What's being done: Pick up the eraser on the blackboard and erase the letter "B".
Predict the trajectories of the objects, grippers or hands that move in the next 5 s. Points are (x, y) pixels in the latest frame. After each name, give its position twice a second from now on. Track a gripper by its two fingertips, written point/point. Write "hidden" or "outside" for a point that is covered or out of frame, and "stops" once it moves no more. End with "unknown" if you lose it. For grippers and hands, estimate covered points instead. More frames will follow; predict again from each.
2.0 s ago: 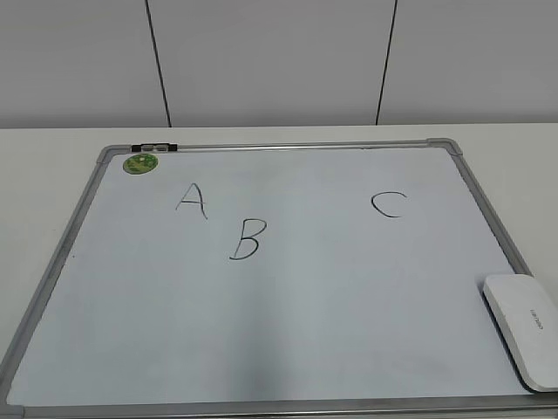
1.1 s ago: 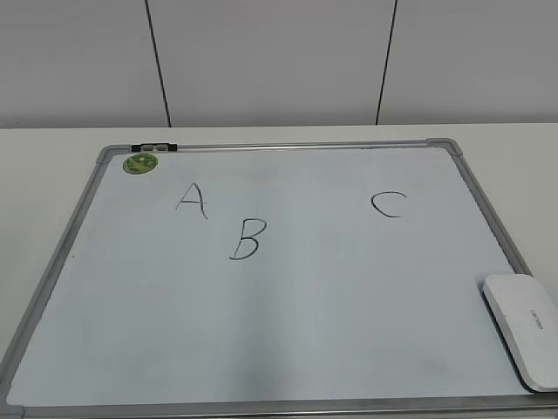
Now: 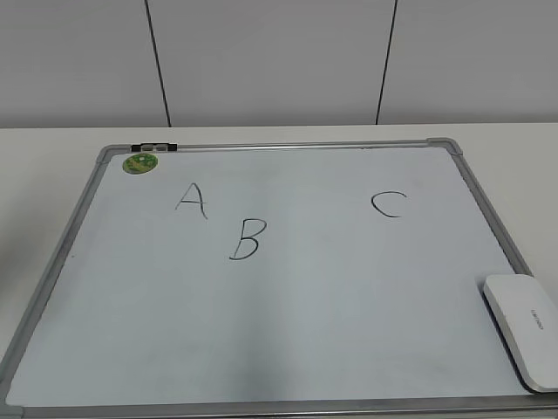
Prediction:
left gripper: outside (7, 241)/(52, 242) (19, 236)/(61, 236) (32, 239)/(67, 238) (40, 244)/(66, 242) (52, 249)/(68, 246) stops
right gripper: outside outside outside outside outside outside outside outside outside (549, 321)/(556, 316) (528, 326)/(556, 320)

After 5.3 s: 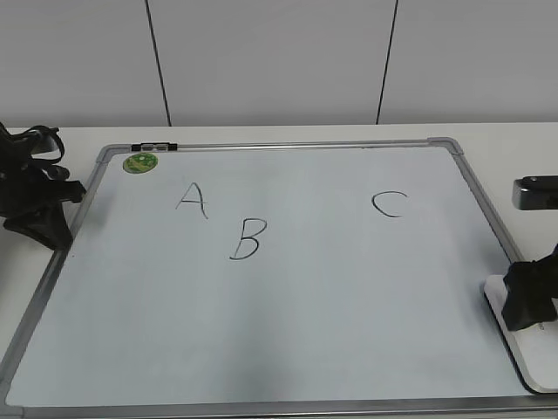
white board eraser: (529, 332) (529, 332) (534, 322) (465, 232) (396, 196) (327, 203) (285, 213) (282, 226) (266, 238) (250, 250) (276, 232)
right gripper: (511, 330)/(556, 323) (507, 343)/(556, 335) (511, 333)/(556, 323) (440, 245)/(497, 225) (371, 209)/(429, 185) (304, 215)/(355, 190) (266, 226)/(310, 200) (265, 240)/(306, 212) (246, 254)/(287, 222) (228, 268)/(269, 232) (257, 248)/(298, 216)

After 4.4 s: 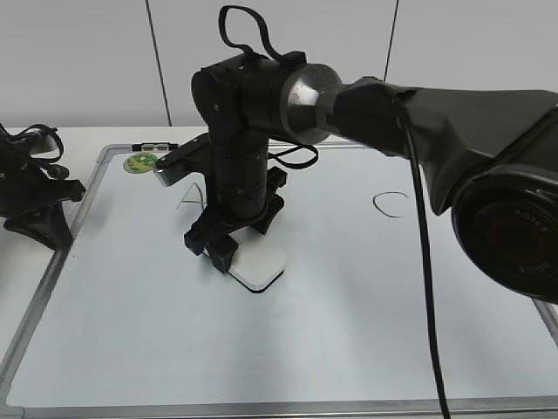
white board eraser: (244, 254) (271, 236) (296, 206) (352, 159) (450, 158) (505, 207) (497, 217) (489, 228) (485, 234) stops
left gripper: (56, 251)/(68, 248) (56, 251)/(69, 248) (57, 251)/(69, 248) (57, 251)/(69, 248) (57, 251)/(69, 248) (57, 251)/(69, 248) (57, 251)/(69, 248) (57, 251)/(69, 248) (56, 249)/(71, 246) (51, 220)/(73, 216) (42, 175)/(71, 171)
right gripper: (222, 272)/(263, 235) (251, 252)/(292, 219) (277, 222)/(318, 192) (330, 175)/(374, 146) (426, 170)/(481, 148) (480, 214)/(541, 202) (473, 220)/(531, 211) (466, 225)/(520, 219) (465, 211)/(519, 207) (475, 181)/(531, 176) (480, 178)/(537, 174)

